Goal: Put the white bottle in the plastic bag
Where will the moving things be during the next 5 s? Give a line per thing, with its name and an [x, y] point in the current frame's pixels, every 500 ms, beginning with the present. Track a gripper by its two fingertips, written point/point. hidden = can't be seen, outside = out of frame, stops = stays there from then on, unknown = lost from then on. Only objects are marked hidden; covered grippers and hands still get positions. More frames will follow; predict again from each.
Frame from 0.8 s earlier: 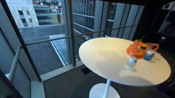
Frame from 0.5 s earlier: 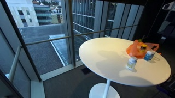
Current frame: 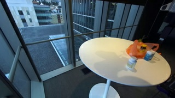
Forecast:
white bottle: [132, 63] [132, 63] [132, 63] [132, 63] [132, 63] [132, 61] [135, 54] [138, 47] [140, 44] [140, 42] [141, 44]
gripper: [162, 40]/[159, 44] [154, 43]/[150, 47] [144, 47]/[140, 51] [138, 51]/[134, 55] [136, 55]/[132, 59] [133, 58]/[131, 59] [135, 50]/[133, 52] [141, 42]/[139, 43] [144, 38]/[141, 39] [144, 38]/[140, 38] [145, 40]/[141, 40]

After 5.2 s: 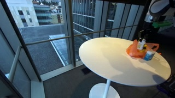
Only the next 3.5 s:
white bottle: [141, 44] [141, 46] [140, 48] [139, 49] [137, 50] stops
gripper: [144, 41]/[141, 41] [144, 43]/[140, 43] [143, 45]/[139, 46] [142, 45]/[138, 46] [143, 45]/[137, 46] [144, 44]/[136, 45] [149, 41]/[141, 43] [157, 35]/[150, 38]

